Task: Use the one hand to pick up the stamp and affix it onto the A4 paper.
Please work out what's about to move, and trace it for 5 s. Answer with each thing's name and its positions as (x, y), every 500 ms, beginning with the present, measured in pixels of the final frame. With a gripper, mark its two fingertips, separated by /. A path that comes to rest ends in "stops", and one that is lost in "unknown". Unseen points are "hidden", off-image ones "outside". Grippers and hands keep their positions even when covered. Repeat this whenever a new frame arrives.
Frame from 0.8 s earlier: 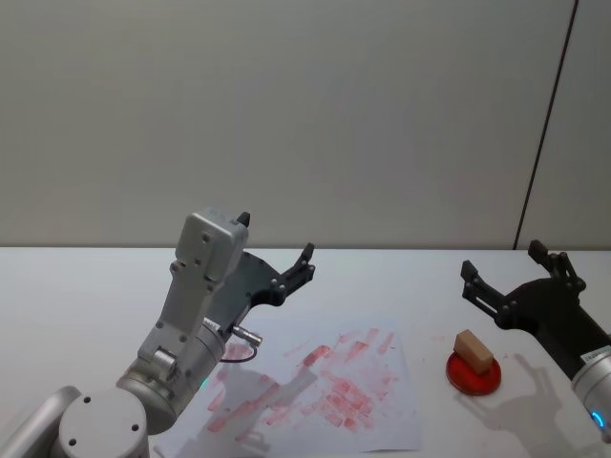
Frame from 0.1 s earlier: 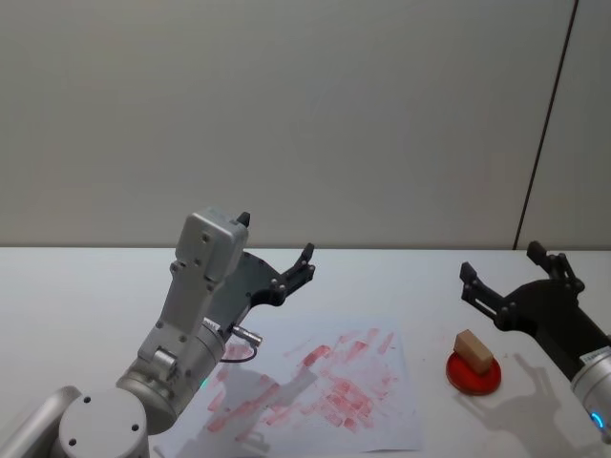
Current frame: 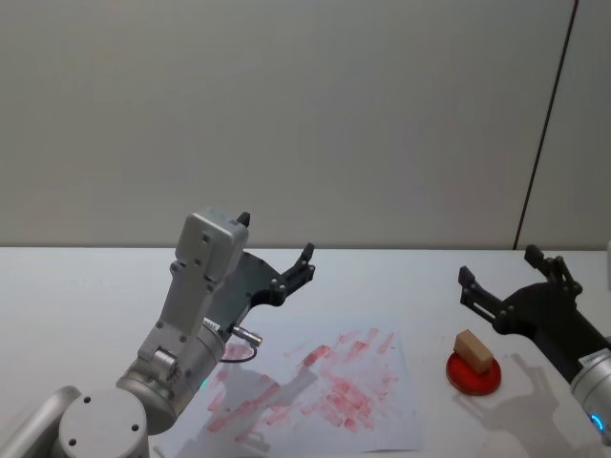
wooden block stamp: (474, 351) (474, 351) (474, 351) (474, 351) (474, 351) (472, 345) (453, 338) (415, 337) (390, 345) (381, 356) (379, 359)
robot's right gripper: (465, 272)/(527, 250) (456, 314)/(512, 288) (457, 342)/(509, 316) (450, 352)/(499, 326) (457, 351)/(486, 334) (468, 344)/(479, 338) (448, 332)/(458, 325) (408, 336)/(418, 329) (383, 344)/(393, 336) (372, 356)/(382, 348) (370, 361)/(380, 353)

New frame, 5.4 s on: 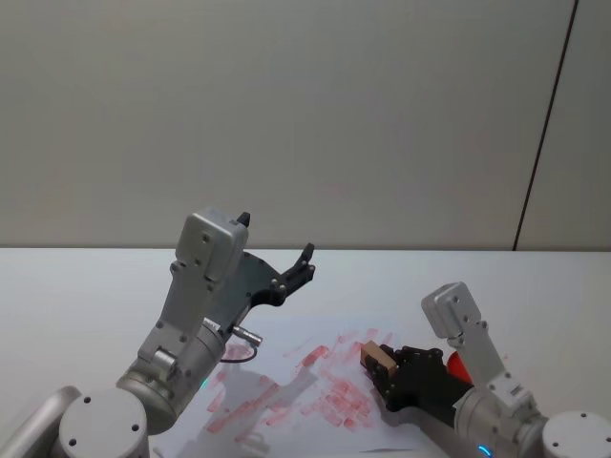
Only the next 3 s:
wooden block stamp: (378, 361) (389, 329) (425, 325) (458, 325) (474, 341) (474, 351) (473, 352)
robot's right gripper: (370, 362)/(380, 354) (379, 328)/(390, 321) (418, 306)/(429, 299) (452, 323)/(463, 316) (466, 338)/(477, 331) (463, 348)/(480, 337) (451, 348)/(490, 325)

